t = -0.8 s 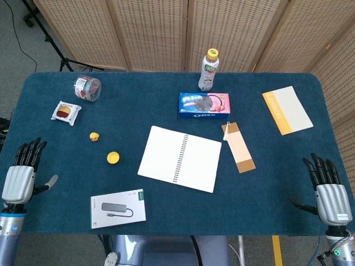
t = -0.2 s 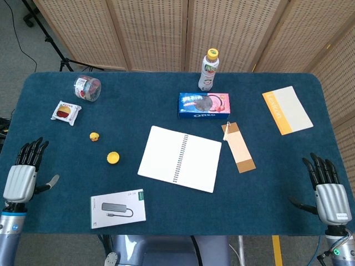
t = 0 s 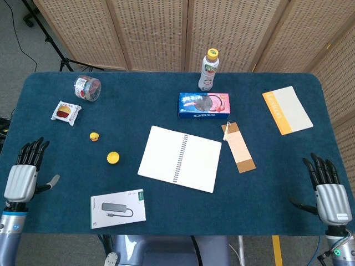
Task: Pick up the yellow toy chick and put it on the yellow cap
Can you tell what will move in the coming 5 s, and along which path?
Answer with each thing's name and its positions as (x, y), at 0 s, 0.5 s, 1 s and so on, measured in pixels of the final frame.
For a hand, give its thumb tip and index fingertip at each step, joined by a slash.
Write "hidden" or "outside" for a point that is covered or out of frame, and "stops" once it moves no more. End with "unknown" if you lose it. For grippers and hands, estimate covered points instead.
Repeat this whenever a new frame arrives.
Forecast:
left robot hand: (59, 176)/(49, 141) (62, 165)/(55, 131) (67, 152)/(65, 122) (73, 141)/(75, 121) (77, 141)/(81, 124) (82, 144)/(84, 126) (85, 142)/(87, 127) (90, 141)/(93, 128) (92, 140)/(95, 129) (93, 141)/(95, 131) (93, 141)/(95, 133)
right robot hand: (289, 198)/(303, 158) (289, 198)/(304, 158) (289, 198)/(304, 158) (290, 199)/(305, 158) (292, 198)/(306, 158) (292, 197)/(307, 158) (292, 196)/(308, 157) stops

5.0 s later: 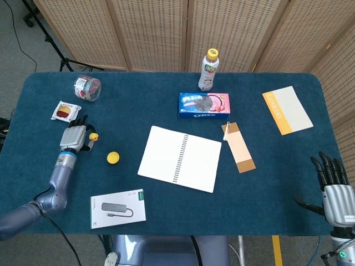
yellow toy chick: (94, 137) (94, 137) (94, 136) (100, 136) (111, 143) (113, 150) (114, 154) stops
left robot hand: (93, 141)/(95, 133) (92, 140)/(95, 134) (92, 138)/(96, 133) (98, 139)/(103, 133) (108, 145)/(113, 139) (111, 152)/(116, 146) (111, 157)/(116, 151) (109, 159)/(114, 152) (110, 160)/(114, 150) (103, 148)/(106, 133) (70, 159)/(62, 131)

